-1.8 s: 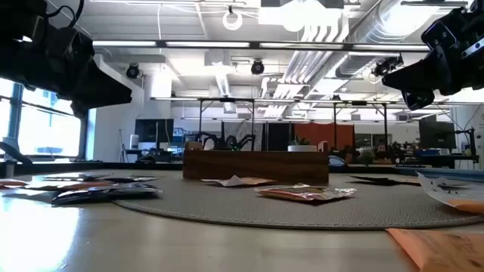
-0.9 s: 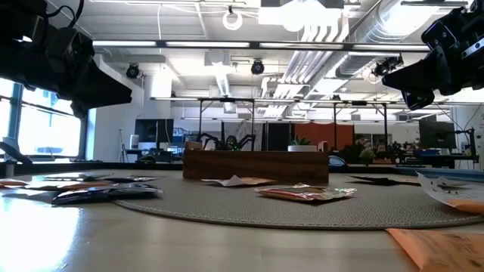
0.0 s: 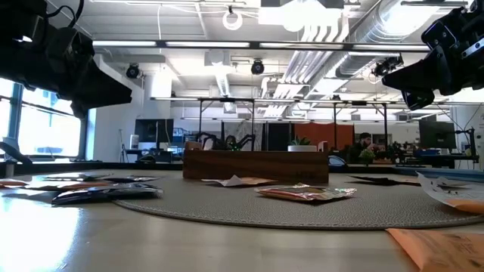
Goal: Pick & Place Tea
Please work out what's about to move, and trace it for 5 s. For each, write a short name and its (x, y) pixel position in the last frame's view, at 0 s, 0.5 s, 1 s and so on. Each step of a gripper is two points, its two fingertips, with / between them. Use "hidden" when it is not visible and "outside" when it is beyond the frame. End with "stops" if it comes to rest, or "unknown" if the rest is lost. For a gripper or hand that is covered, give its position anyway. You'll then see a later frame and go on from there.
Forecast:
robot's left gripper: (131, 103)/(131, 97) (131, 103)/(131, 97) (131, 103)/(131, 97) (132, 96)/(133, 87) (132, 96)/(133, 87) (132, 95)/(133, 86) (132, 95)/(133, 86) (133, 95)/(134, 85) (133, 94)/(135, 84) (131, 99)/(134, 91) (132, 97)/(134, 88)
robot's right gripper: (385, 82)/(383, 84) (385, 82)/(383, 84) (385, 82)/(383, 84) (385, 82)/(383, 84) (385, 82)/(383, 84) (385, 82)/(383, 84) (380, 78)/(379, 79) (373, 64)/(373, 64) (373, 58)/(372, 61) (366, 74)/(364, 80) (342, 103)/(342, 106)

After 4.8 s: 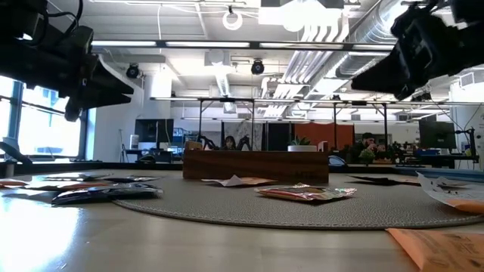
white and orange tea bag: (239, 181) (239, 181) (239, 181) (239, 181) (238, 181) (234, 182) (231, 182) (248, 159) (264, 136) (281, 113) (296, 132)
round grey placemat: (302, 198) (302, 198) (302, 198) (302, 198) (301, 198) (297, 198) (293, 199) stops
red foil tea bag: (306, 193) (306, 193) (306, 193) (306, 193) (303, 193) (296, 193) (289, 193) stops
robot's left gripper: (132, 98)/(134, 90) (133, 80)/(132, 70) (132, 80)/(129, 69) (130, 100)/(128, 91) stops
robot's right gripper: (351, 86)/(350, 90) (290, 77)/(291, 81) (236, 109)/(236, 110) (242, 157)/(239, 154) (235, 177)/(234, 171) (237, 186)/(236, 180) (231, 192)/(231, 188) (227, 185)/(227, 184) (238, 37)/(238, 37) (277, 90)/(277, 90) (289, 109)/(289, 109)

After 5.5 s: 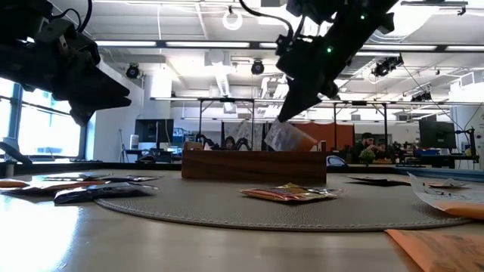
white and orange tea bag: (290, 140) (291, 148) (291, 149) (291, 150) (291, 150) (291, 151) (292, 144) (293, 128) (290, 138) (289, 147) (290, 151)
robot's right gripper: (280, 121)/(280, 121) (289, 130)/(290, 130) (305, 135)/(308, 133) (285, 120)/(288, 120) (277, 120)/(281, 120) (283, 141)/(286, 138) (286, 133)/(287, 133) (287, 114)/(287, 114) (279, 129)/(279, 129) (284, 133)/(286, 131) (291, 127)/(294, 125)

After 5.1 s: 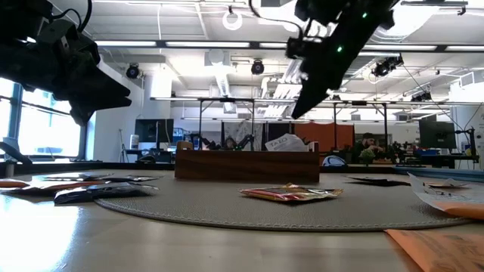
white and orange tea bag: (437, 184) (437, 184) (437, 184) (437, 184) (437, 184) (425, 182) (320, 115) (287, 113) (295, 127) (294, 141) (290, 154)
robot's right gripper: (296, 118)/(298, 117) (391, 139)/(390, 137) (437, 138)/(426, 135) (468, 166)/(456, 160) (461, 191)/(449, 184) (451, 186)/(449, 185) (321, 84)/(321, 84) (292, 93)/(292, 93) (306, 108)/(306, 108) (299, 108)/(298, 108) (302, 109)/(302, 110)

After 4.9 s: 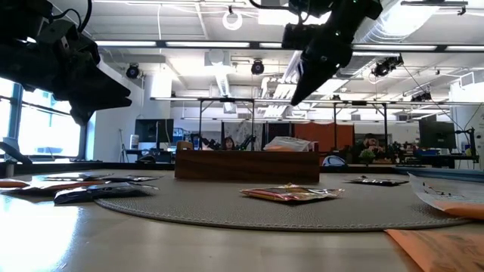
white and orange tea bag: (453, 199) (453, 199) (453, 199) (453, 199) (453, 199) (467, 205) (435, 195) (290, 141) (281, 130) (285, 128) (291, 147)
robot's right gripper: (295, 105)/(295, 106) (288, 124)/(288, 125) (294, 111)/(294, 111) (354, 74)/(349, 79) (422, 177)/(396, 181) (440, 188)/(428, 190) (413, 176)/(412, 176) (299, 111)/(299, 111) (290, 115)/(290, 114) (289, 104)/(289, 104) (290, 127)/(290, 126)

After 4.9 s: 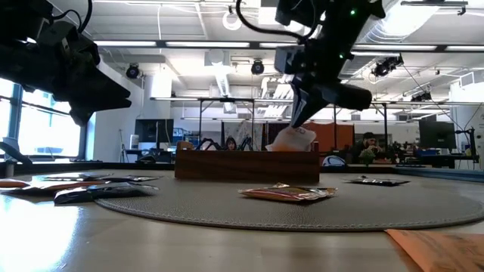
white and orange tea bag: (448, 253) (448, 253) (448, 253) (448, 253) (448, 253) (446, 253) (441, 253) (438, 254) (383, 165) (264, 61) (268, 114)
round grey placemat: (293, 199) (293, 199) (293, 199) (293, 199) (293, 199) (293, 199) (293, 199) (293, 199) (294, 186) (293, 199) (293, 199)
robot's left gripper: (131, 102)/(130, 93) (131, 102)/(130, 93) (131, 102)/(130, 93) (130, 104)/(129, 96) (130, 106)/(129, 97) (129, 107)/(129, 97) (129, 107)/(129, 98) (129, 107)/(129, 98) (129, 107)/(129, 98) (129, 107)/(128, 98) (122, 118)/(121, 109)
robot's right gripper: (295, 127)/(295, 127) (281, 124)/(278, 121) (256, 68)/(251, 67) (394, 97)/(344, 98) outside outside outside outside (452, 114)/(450, 114) (286, 48)/(286, 48) (292, 105)/(292, 105)

